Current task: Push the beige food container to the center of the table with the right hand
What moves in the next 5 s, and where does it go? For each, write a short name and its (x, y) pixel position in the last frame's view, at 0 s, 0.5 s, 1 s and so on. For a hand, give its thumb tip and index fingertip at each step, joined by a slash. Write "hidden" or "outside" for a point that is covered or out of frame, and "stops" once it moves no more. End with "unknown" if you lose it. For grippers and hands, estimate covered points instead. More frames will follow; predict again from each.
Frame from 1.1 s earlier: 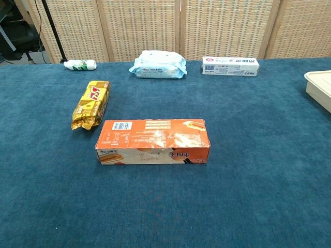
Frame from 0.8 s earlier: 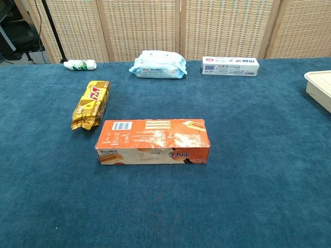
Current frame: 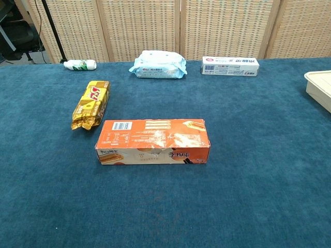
beige food container: (327, 91) (327, 91) (327, 91) (315, 91) (291, 92) (256, 100) (229, 107) (208, 110) (202, 111) stops
orange snack box: (153, 142) (153, 142) (153, 142) (153, 142) (153, 142) (153, 142) (153, 142) (149, 143) (146, 145) stops
five-fingered robot hand: outside outside outside outside (311, 79)/(295, 80) (280, 76)/(259, 76) (250, 77)/(229, 78) (223, 68)/(203, 68) (243, 64)/(216, 66) (291, 69)/(251, 76) (330, 136)/(301, 145)

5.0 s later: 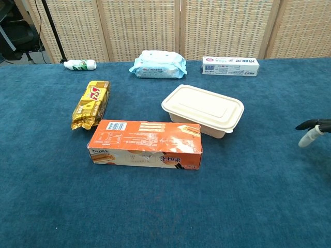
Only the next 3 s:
beige food container: (202, 111) (200, 110) (185, 105) (162, 97) (155, 96) stops
five-fingered robot hand: (330, 136)/(301, 145) (289, 128)/(253, 136) (245, 111)/(217, 118) (216, 102)/(192, 108) (222, 95)/(199, 101) (249, 86)/(223, 92) outside

